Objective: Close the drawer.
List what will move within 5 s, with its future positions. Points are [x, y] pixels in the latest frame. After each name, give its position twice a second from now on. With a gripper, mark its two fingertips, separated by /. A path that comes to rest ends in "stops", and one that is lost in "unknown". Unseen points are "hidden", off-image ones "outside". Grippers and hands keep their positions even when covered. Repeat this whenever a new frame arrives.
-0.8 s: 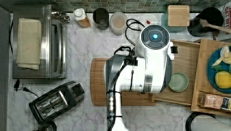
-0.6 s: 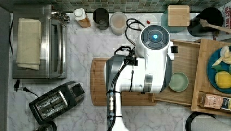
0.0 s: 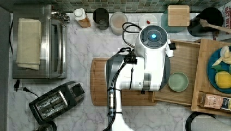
wooden drawer with black handle: [175, 72] [175, 72] [175, 72] [175, 72] [175, 72] [176, 72] [176, 72] [184, 73] [196, 75] [207, 76] [213, 77]
small green bowl: [178, 82] [178, 82] [178, 82] [178, 82] [178, 82] [178, 82] [178, 82] [186, 83] [198, 85] hidden hidden
gripper: [144, 64]/[141, 62] [142, 64]/[139, 62] [135, 59]/[132, 57] [133, 63]/[130, 62] [132, 65]/[130, 64] [134, 68]/[132, 67] [139, 68]/[137, 67] [151, 69]/[148, 69] [166, 71]/[163, 71] [180, 74]/[177, 74] [183, 74]/[180, 74]

